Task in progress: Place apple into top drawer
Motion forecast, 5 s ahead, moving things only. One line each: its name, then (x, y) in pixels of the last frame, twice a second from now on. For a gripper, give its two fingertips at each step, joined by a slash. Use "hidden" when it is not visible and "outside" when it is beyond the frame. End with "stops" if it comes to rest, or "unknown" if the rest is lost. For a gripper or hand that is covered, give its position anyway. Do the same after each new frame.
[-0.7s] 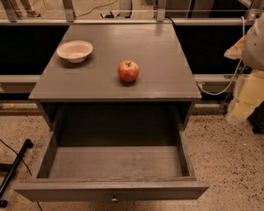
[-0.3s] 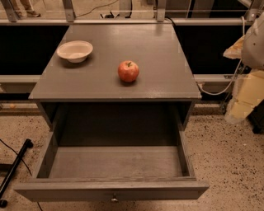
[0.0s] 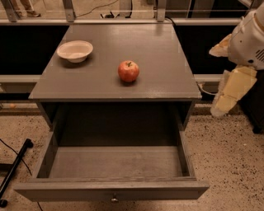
red apple: (128, 71) (128, 71) (128, 71) (128, 71) (128, 71) (128, 71) (128, 71) (127, 71) (118, 68) (111, 66) (103, 75)
robot gripper with tan fingers: (216, 113)/(210, 52) (175, 94)/(180, 43) (134, 74)/(151, 35) (123, 75)/(143, 45) (118, 81)/(139, 54) (118, 79)/(135, 56) (118, 76)/(128, 60) (118, 75)/(124, 62) (109, 71)/(117, 58) (102, 68)/(111, 54) (94, 78)/(102, 63)

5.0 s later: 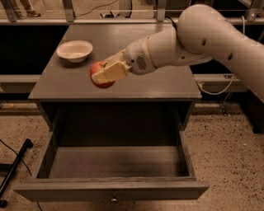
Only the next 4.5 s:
red apple: (103, 75) (95, 88) (96, 104) (100, 122) (101, 139) (101, 149) (101, 151) stops
robot gripper with tan fingers: (94, 78)/(102, 63) (87, 93)/(95, 74) (88, 111)/(97, 90) (93, 130)/(101, 109) (95, 147)/(101, 126) (95, 158)/(100, 136) (95, 159)/(100, 137) (97, 165)/(104, 133) (98, 170)/(108, 126) (98, 169)/(109, 124)

